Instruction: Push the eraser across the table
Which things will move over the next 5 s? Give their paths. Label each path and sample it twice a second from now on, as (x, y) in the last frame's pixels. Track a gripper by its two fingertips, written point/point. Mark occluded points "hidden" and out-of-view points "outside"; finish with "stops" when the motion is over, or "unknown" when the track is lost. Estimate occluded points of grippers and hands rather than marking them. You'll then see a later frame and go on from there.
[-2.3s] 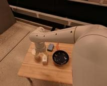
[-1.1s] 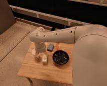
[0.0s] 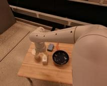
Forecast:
robot's right gripper: (37, 57)/(48, 56) (37, 57)/(48, 56) (43, 50)/(53, 50) (48, 47)/(57, 48) (50, 46)/(60, 46) (51, 43)/(60, 43) (49, 42)/(57, 42) (48, 42)/(57, 41) (46, 40)/(53, 39) (46, 39)/(54, 38) (45, 39)/(52, 37)

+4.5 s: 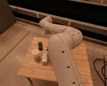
robot's right gripper: (46, 39)/(54, 38) (45, 39)/(52, 37) (41, 41)/(48, 38) (45, 41)/(53, 39) (43, 44)/(50, 42) (43, 45)/(50, 43) (40, 45)/(47, 42) (37, 45)/(43, 42) (32, 43)/(39, 40) (43, 41)/(49, 38) (43, 45)/(49, 41)

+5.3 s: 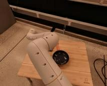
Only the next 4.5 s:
robot's right gripper: (40, 46)/(46, 42) (35, 47)/(41, 44) (32, 47)/(38, 43) (31, 47)/(38, 43) (28, 46)/(34, 42) (25, 49)/(32, 44) (23, 50)/(29, 45) (25, 47)/(31, 42) (36, 46)/(42, 43) (34, 48)/(40, 44)

